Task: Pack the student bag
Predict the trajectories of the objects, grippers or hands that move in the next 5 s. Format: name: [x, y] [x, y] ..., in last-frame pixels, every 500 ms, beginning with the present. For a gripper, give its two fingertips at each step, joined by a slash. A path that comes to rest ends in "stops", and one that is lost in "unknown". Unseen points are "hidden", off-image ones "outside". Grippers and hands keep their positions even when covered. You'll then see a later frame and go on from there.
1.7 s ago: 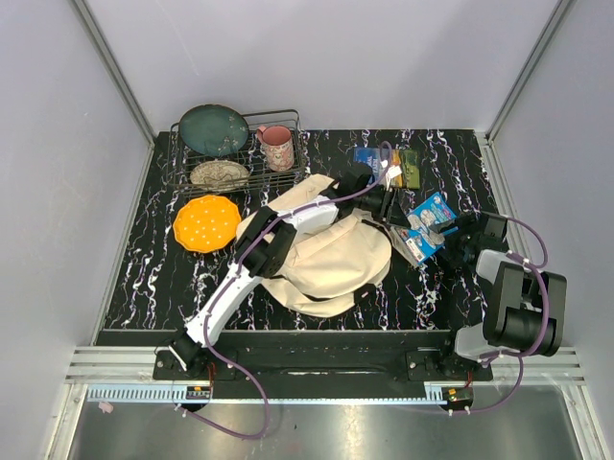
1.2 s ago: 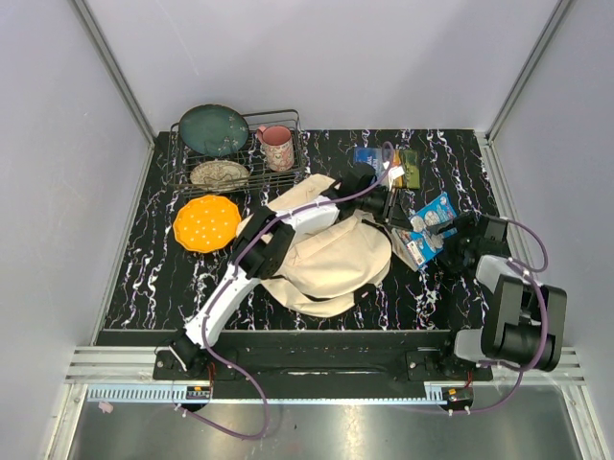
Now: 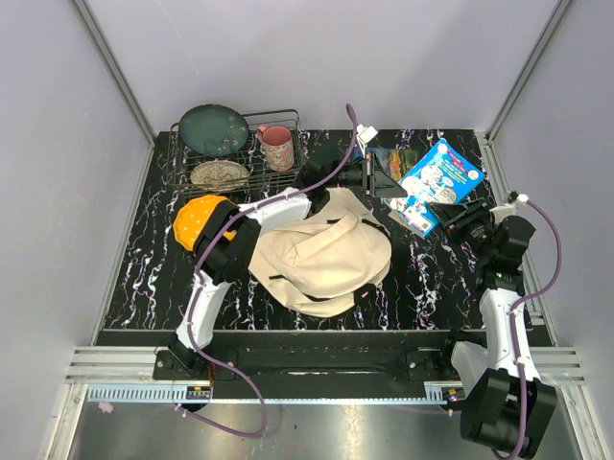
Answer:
bright blue comic book: [436, 188] [429, 191] [415, 184] [396, 185] [371, 190] [342, 192] [329, 184] [331, 185] [333, 185] [358, 188] [423, 204]
robot's left gripper: [407, 193]/[408, 193] [396, 196]/[402, 198] [379, 173]/[392, 182] [389, 166]/[396, 177] [391, 166]/[392, 168] [331, 167]/[334, 167] [313, 160]/[315, 158] [315, 164]/[318, 162] [316, 164]/[319, 161] [313, 164]/[333, 160] [344, 234]/[362, 261]
robot's right gripper: [428, 205]/[430, 210] [425, 206]/[426, 209] [416, 201]/[416, 202] [404, 208]/[403, 209] [395, 212]/[395, 212] [391, 206]/[398, 216] [363, 216]/[367, 227] [346, 206]/[348, 215] [340, 204]/[339, 210] [349, 203]/[350, 206] [422, 232]/[427, 238]

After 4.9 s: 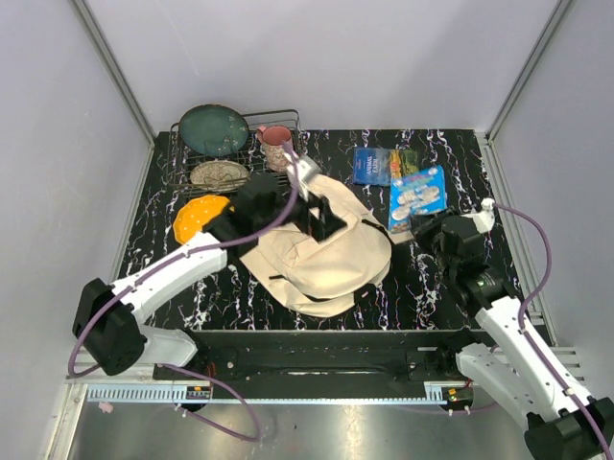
bright blue comic book: [417, 200] [440, 214] [454, 222] [454, 223] [447, 228] [444, 230] [425, 235] [381, 246] [350, 246] [337, 239] [326, 231]
robot's left gripper: [325, 203]/[346, 222] [357, 262]/[370, 292] [355, 265]/[369, 290] [361, 274]/[362, 275] [361, 263]/[361, 265] [361, 263]/[361, 263] [342, 225]/[342, 225] [333, 198]/[333, 198] [331, 192]/[331, 192] [337, 196]/[337, 196] [338, 195]/[338, 195]
robot's right gripper: [411, 216]/[415, 221] [440, 234]/[445, 239] [445, 238]/[450, 244] [444, 239]/[449, 244] [440, 243]/[444, 249] [439, 244]/[443, 250] [422, 249]/[427, 254] [382, 258]/[386, 261] [362, 264]/[365, 268] [339, 248]/[342, 252] [315, 239]/[319, 242]

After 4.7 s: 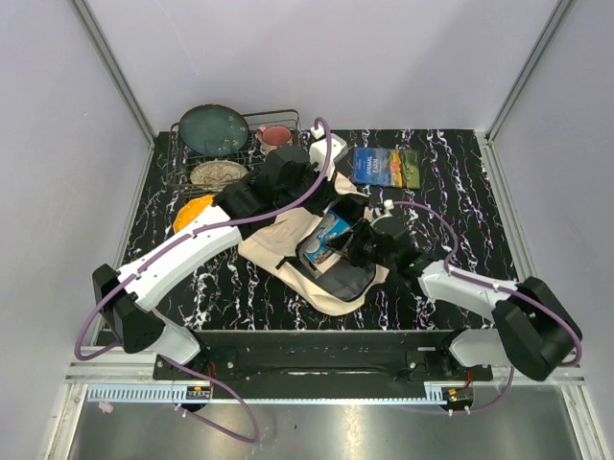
bright blue comic book: [330, 237] [323, 226] [322, 230] hidden hidden hidden hidden hidden hidden hidden hidden
robot's left gripper: [338, 195]/[338, 195] [336, 195]/[336, 195] [333, 196]/[334, 196] [328, 192]/[335, 197] [310, 177]/[341, 197] [294, 186]/[325, 206] [285, 191]/[316, 211] [281, 194]/[312, 215] [281, 197]/[312, 217] stops
robot's right gripper: [325, 244]/[329, 248] [307, 232]/[311, 236] [315, 227]/[329, 239] [365, 227]/[381, 238] [408, 204]/[439, 223] [418, 178]/[444, 196] [417, 166]/[435, 182] [411, 146]/[427, 159] [407, 147]/[421, 160] [410, 161]/[410, 161] [413, 179]/[413, 179]

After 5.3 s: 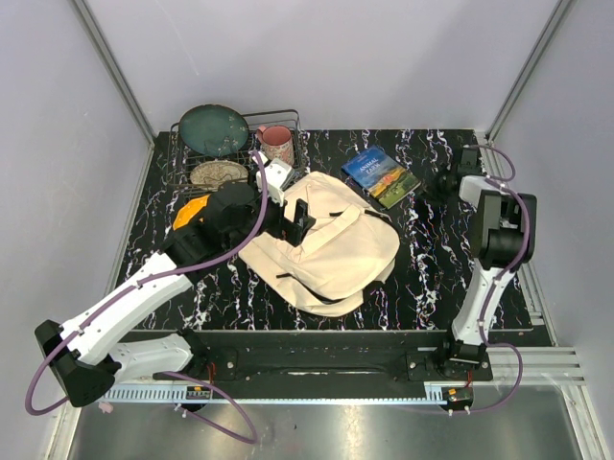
robot's left gripper: [284, 199]/[315, 219] [284, 199]/[314, 219] [284, 200]/[314, 219] [284, 200]/[314, 220] [284, 201]/[314, 220] [284, 203]/[314, 222] [295, 210]/[323, 229] stops
robot's right gripper: [421, 194]/[421, 194] [424, 168]/[436, 177] [411, 167]/[422, 175] [409, 174]/[415, 179] [411, 183]/[411, 183] [420, 204]/[420, 204] [423, 190]/[432, 199] [409, 195]/[415, 203] [406, 192]/[411, 198] [404, 189]/[408, 196] [402, 194]/[402, 194]

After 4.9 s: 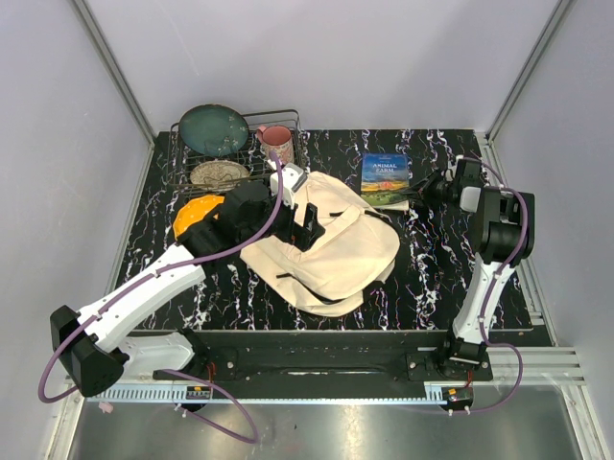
Animal Farm book: [385, 181] [401, 188] [417, 186] [392, 197] [384, 219] [377, 239] [370, 259] [369, 257] [371, 252] [346, 202] [336, 190]
robot's left gripper: [296, 211]/[324, 229] [296, 209]/[325, 226] [293, 204]/[322, 214] [288, 198]/[311, 200] [313, 226]/[331, 224] [337, 249]/[355, 249] [344, 259]/[365, 261] [351, 262]/[369, 264] [365, 258]/[367, 258] [327, 186]/[328, 186] [328, 198]/[329, 198]
robot's right gripper: [402, 193]/[402, 194] [419, 191]/[419, 191] [431, 159]/[431, 159] [404, 186]/[404, 186] [385, 252]/[385, 252] [388, 276]/[388, 276] [387, 283]/[387, 283] [385, 285]/[385, 285] [382, 279]/[386, 288] [381, 244]/[386, 258] [345, 228]/[350, 240]

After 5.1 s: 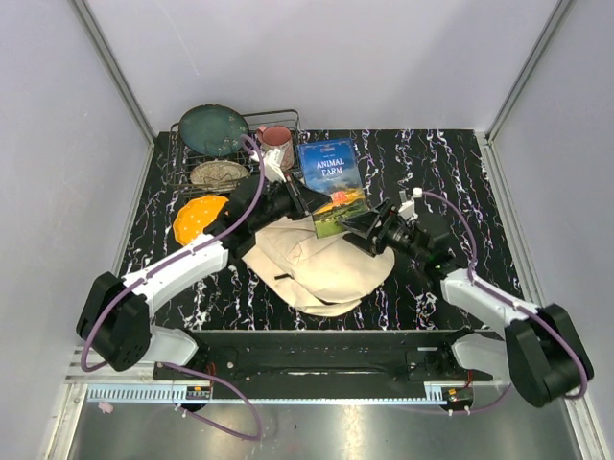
Animal Farm book: [333, 187] [328, 180] [325, 182] [319, 189] [314, 195] [309, 196] [302, 199] [306, 199] [314, 200] [379, 208] [437, 223]
robot's left gripper: [328, 197]/[329, 197] [324, 193]/[325, 192] [316, 194]/[333, 190] [296, 185]/[316, 182] [290, 184]/[303, 183] [296, 183]/[298, 183] [294, 185]/[295, 185] [297, 186]/[298, 185] [294, 190]/[301, 186] [281, 189]/[308, 194] [351, 242]/[369, 271]
robot's right gripper: [340, 222]/[345, 235] [334, 210]/[336, 219] [336, 211]/[336, 211] [332, 215]/[332, 215] [328, 221]/[328, 221] [328, 220]/[332, 223] [327, 228]/[332, 238] [320, 218]/[321, 229] [322, 216]/[322, 217] [389, 214]/[390, 215] [458, 236]/[459, 237]

